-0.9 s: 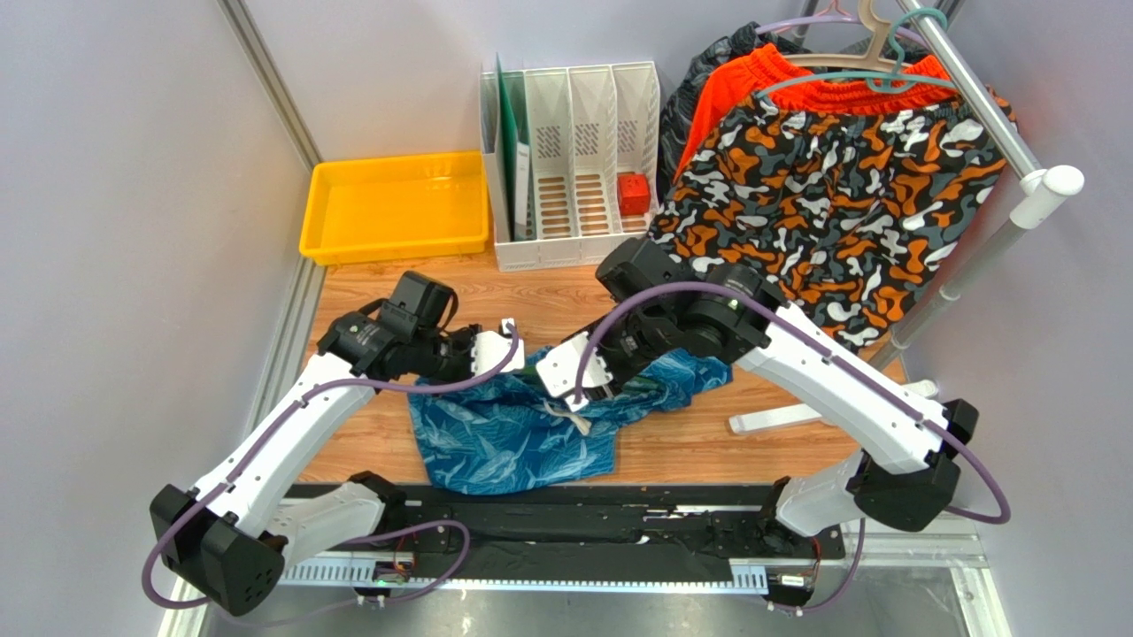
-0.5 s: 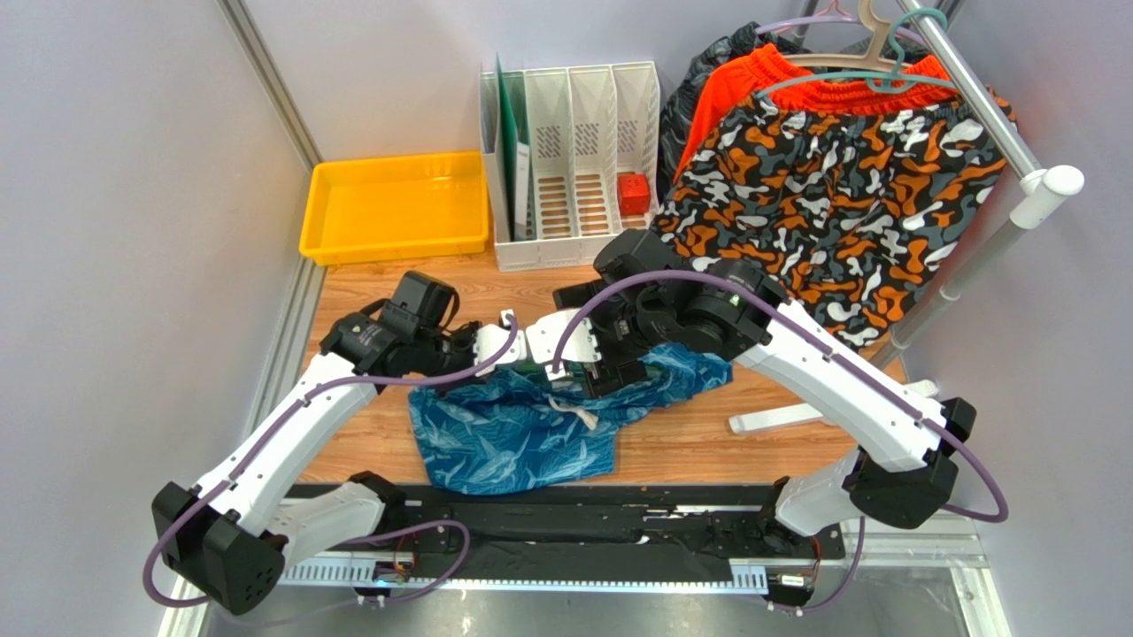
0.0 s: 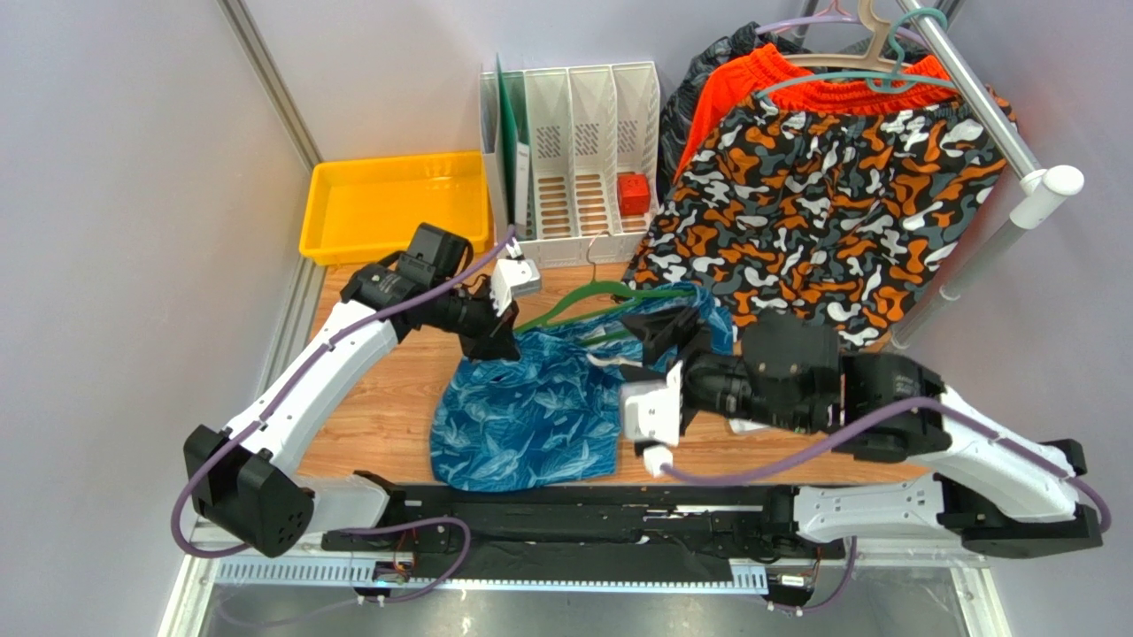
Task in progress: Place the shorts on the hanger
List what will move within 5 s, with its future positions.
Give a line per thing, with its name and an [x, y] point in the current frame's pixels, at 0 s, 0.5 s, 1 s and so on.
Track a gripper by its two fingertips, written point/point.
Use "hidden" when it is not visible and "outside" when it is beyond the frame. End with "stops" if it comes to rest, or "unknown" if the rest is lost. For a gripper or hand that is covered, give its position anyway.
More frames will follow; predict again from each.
blue patterned shorts: [566, 387] [584, 379] [586, 380] [586, 380] [588, 380] [591, 379] [590, 389] [647, 363] [715, 301] [745, 259] [781, 232]
green hanger: [604, 304] [609, 297] [611, 299] [614, 302] [617, 299] [626, 296] [628, 309] [730, 273] [811, 195] [849, 133] [884, 107]
left gripper: [510, 359]/[519, 352] [520, 364]/[529, 357] [519, 368]/[528, 361] [522, 371]/[529, 364] [525, 368]/[532, 363] [527, 365]/[535, 358] [517, 372]/[533, 363] [498, 372]/[529, 358] [492, 374]/[530, 359] stops
right gripper: [620, 373]/[627, 322] [550, 344]/[540, 334] [566, 318]/[557, 309] [560, 318]/[551, 311] [564, 320]/[555, 314] [568, 299]/[559, 292] [574, 306]/[565, 301] [676, 262]/[667, 255] [761, 172]/[751, 165] [809, 120]/[798, 113] [852, 97]/[838, 90]

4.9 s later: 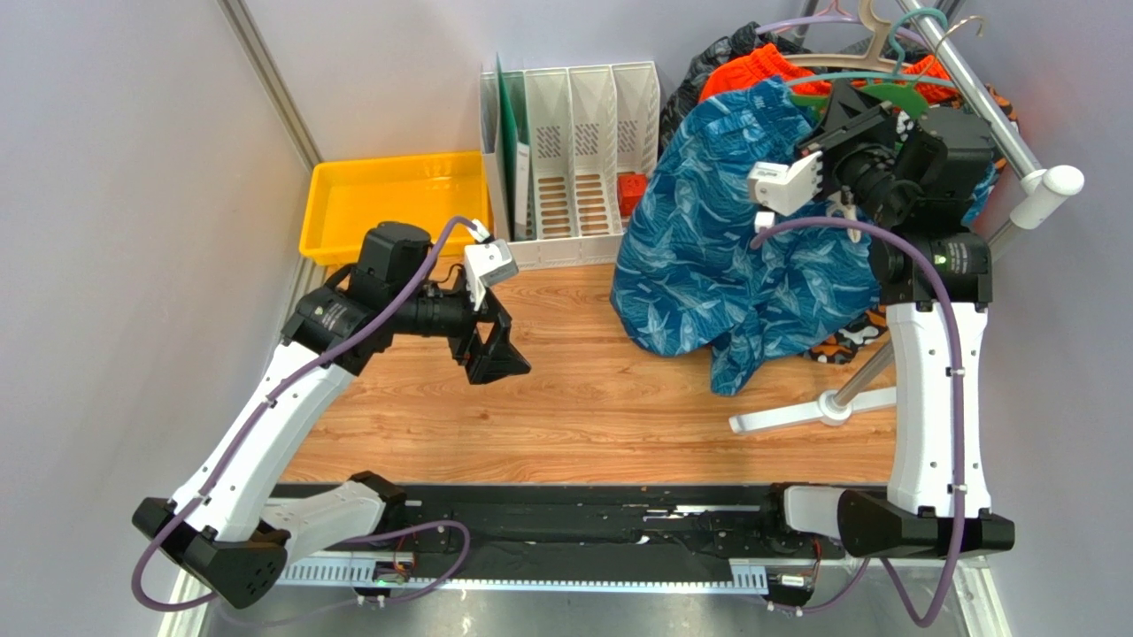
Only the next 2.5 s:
blue patterned shorts: [779, 228] [789, 253] [804, 278] stops
green hanger: [882, 101] [893, 138] [914, 163] stops
left gripper: [490, 382]/[531, 368] [489, 382]/[529, 368] [490, 380]/[531, 366] [486, 362]/[527, 347] [460, 342]/[500, 323] [439, 386]/[473, 363]
right gripper: [850, 90]/[836, 83] [862, 127]/[846, 119] [891, 152]/[844, 130] [900, 193]/[835, 164] [905, 264]/[826, 242] [798, 320]/[736, 364]

